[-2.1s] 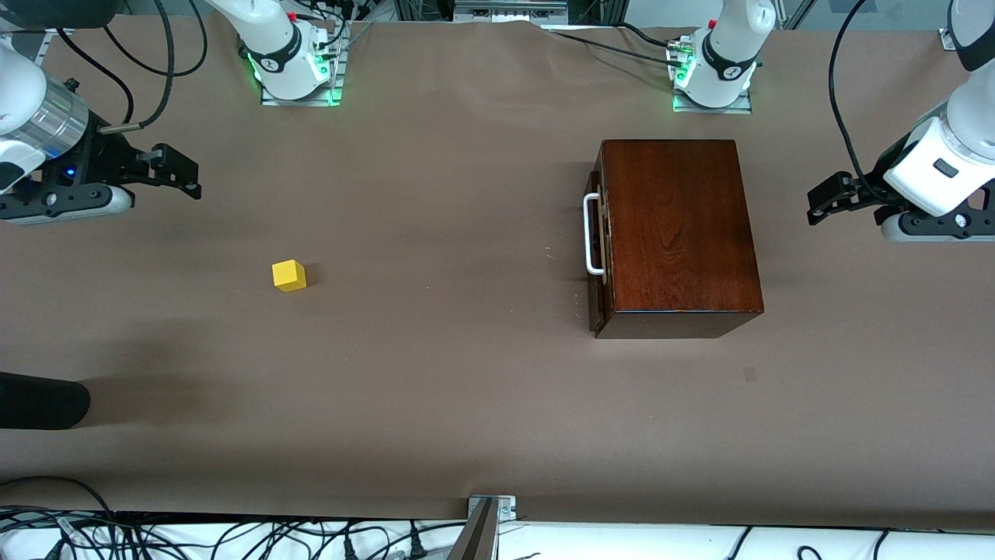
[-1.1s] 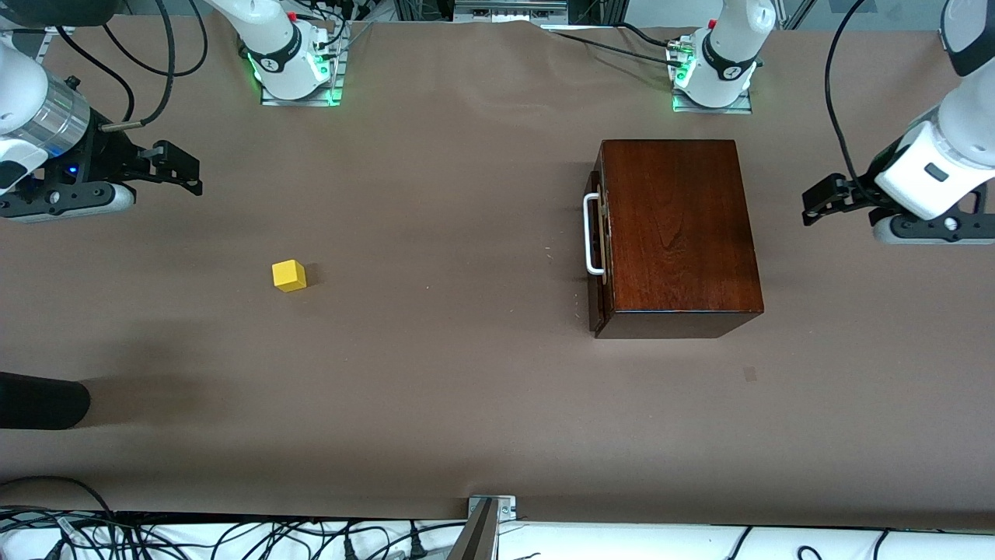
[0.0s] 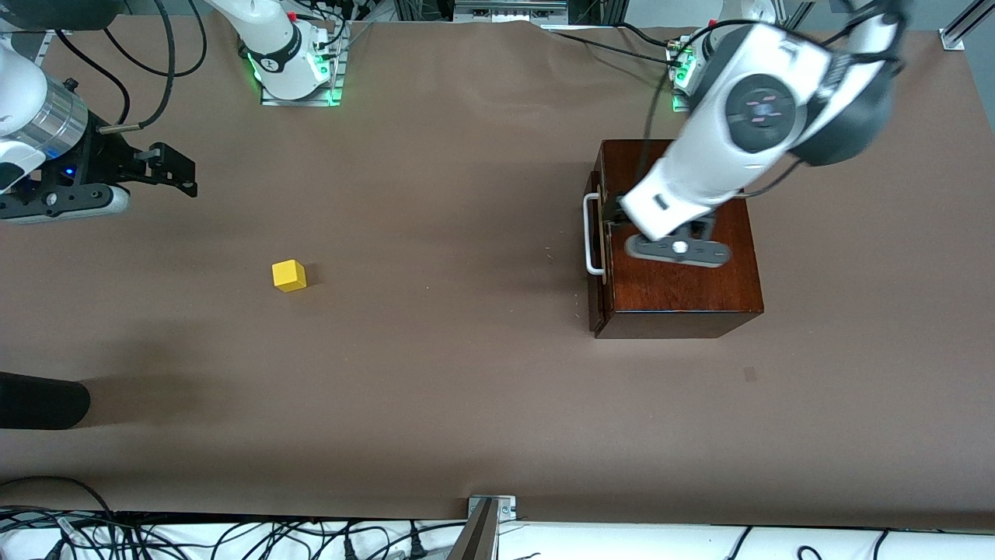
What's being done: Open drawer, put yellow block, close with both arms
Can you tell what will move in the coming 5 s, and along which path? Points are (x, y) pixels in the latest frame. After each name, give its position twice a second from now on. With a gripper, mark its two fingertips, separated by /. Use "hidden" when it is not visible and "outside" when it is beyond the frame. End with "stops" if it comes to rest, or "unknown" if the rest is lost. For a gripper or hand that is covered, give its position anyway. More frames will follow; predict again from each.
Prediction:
wooden drawer with white handle: (634, 236) (634, 236) (634, 236) (624, 236) (613, 236) (596, 236) (578, 236) stops
robot's left gripper: (615, 221)/(668, 229) (557, 234)/(605, 241) (552, 232)/(597, 236) (546, 232)/(590, 234) (528, 237)/(571, 236) (508, 240)/(550, 235) (482, 243)/(526, 239) (568, 253)/(622, 254) (708, 270)/(771, 275) (799, 245)/(863, 251) (820, 228)/(881, 232)
robot's right gripper: (131, 200)/(193, 193) (130, 201)/(192, 194) (130, 201)/(192, 194) (129, 201)/(191, 194) (130, 201)/(192, 194) (131, 205)/(193, 198) (133, 225)/(195, 218) (145, 246)/(204, 240) (182, 267)/(235, 260) (236, 285)/(281, 278) (273, 293)/(314, 280)

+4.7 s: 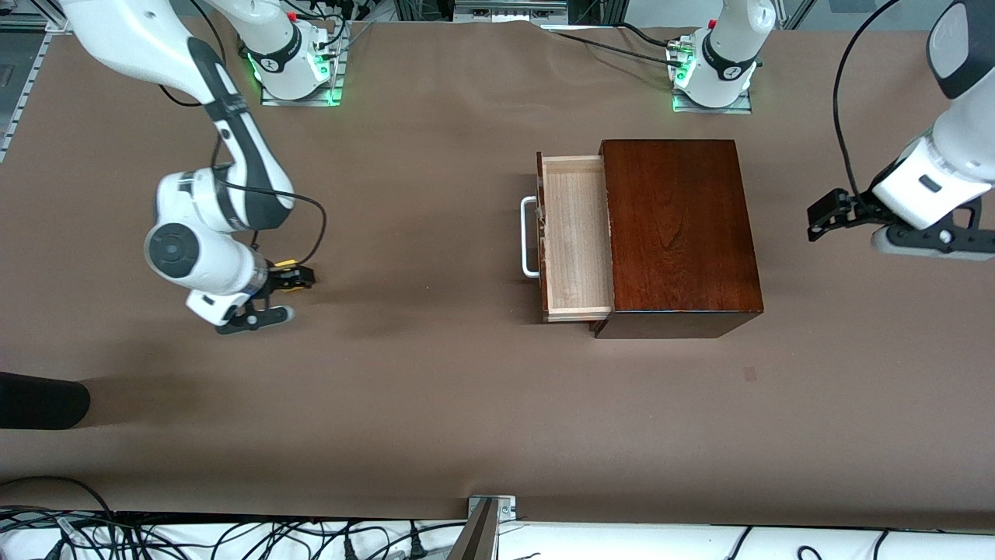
yellow block: (289, 275) (289, 275) (288, 277) (286, 281) (300, 295) (405, 275) (527, 209) (549, 197) (565, 191) (561, 201) (561, 207)
robot's left gripper: (815, 233)/(877, 237) (819, 223)/(880, 227) (814, 218)/(875, 222) (814, 216)/(875, 220) (813, 214)/(875, 219) stops
robot's right gripper: (263, 293)/(305, 284) (269, 294)/(309, 280) (270, 280)/(307, 268) (272, 283)/(295, 276) (269, 304)/(294, 290) (388, 281)/(408, 259) (514, 220)/(524, 195) (562, 192)/(564, 169) (561, 205)/(559, 183) (559, 215)/(556, 193) (558, 221)/(555, 200)

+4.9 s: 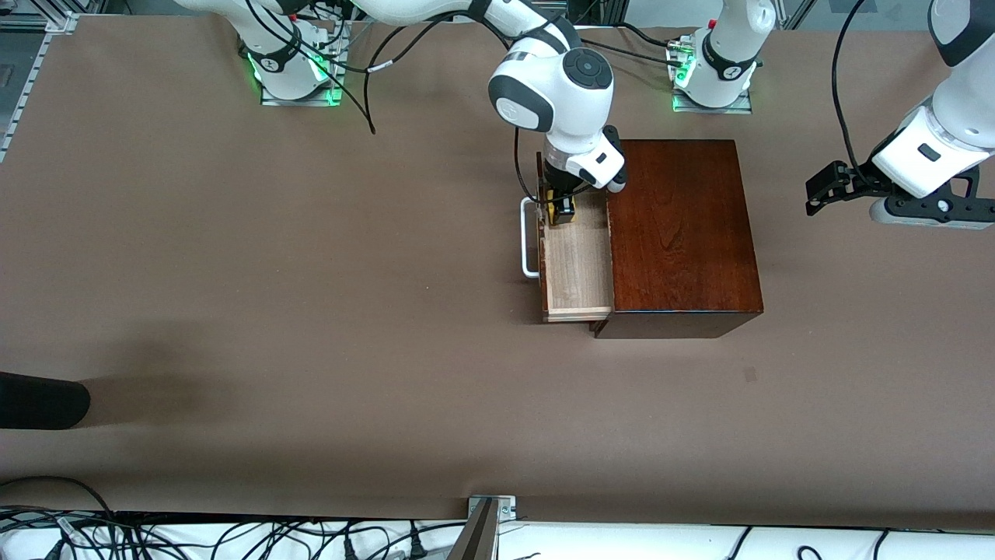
wooden drawer with white handle: (574, 236) (574, 236) (574, 236) (574, 236) (574, 236) (574, 236) (574, 236) (576, 236) (589, 236) (611, 236) (634, 236)
robot's left gripper: (813, 206)/(874, 211) (813, 206)/(874, 211) (812, 202)/(872, 207) (800, 182)/(860, 200) (739, 150)/(780, 189) (610, 147)/(629, 195) (512, 180)/(513, 225) (513, 204)/(505, 245) (549, 202)/(545, 244) (586, 207)/(584, 250) (593, 207)/(592, 253)
robot's right gripper: (558, 221)/(555, 200) (556, 230)/(553, 199) (576, 227)/(574, 189) (551, 228)/(559, 185) (378, 314)/(420, 265) (215, 276)/(273, 236) (160, 224)/(222, 200) (132, 222)/(197, 206) (118, 226)/(184, 212) stops

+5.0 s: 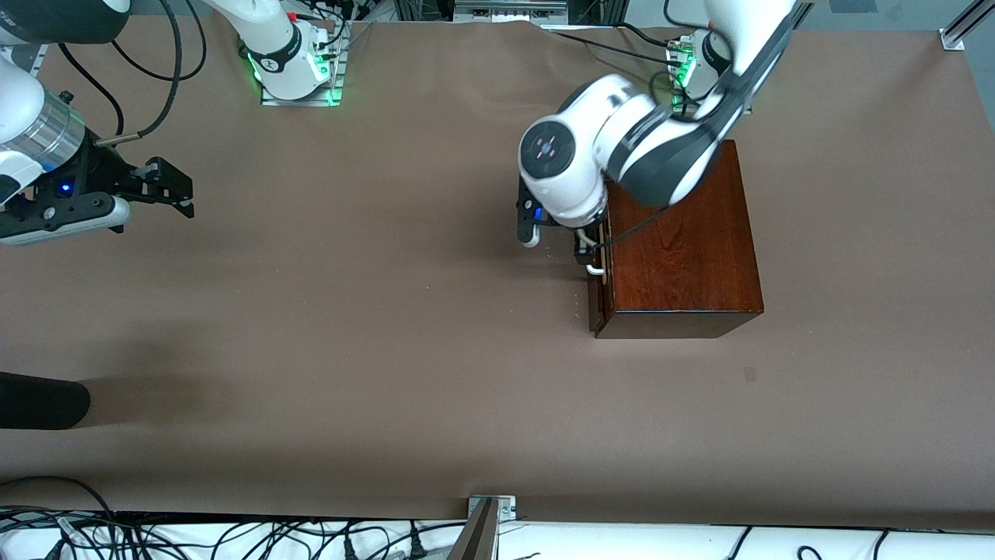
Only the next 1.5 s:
robot's left gripper: (594, 207)/(593, 253) (662, 218)/(680, 271) (726, 243)/(778, 285) (794, 219)/(854, 230)

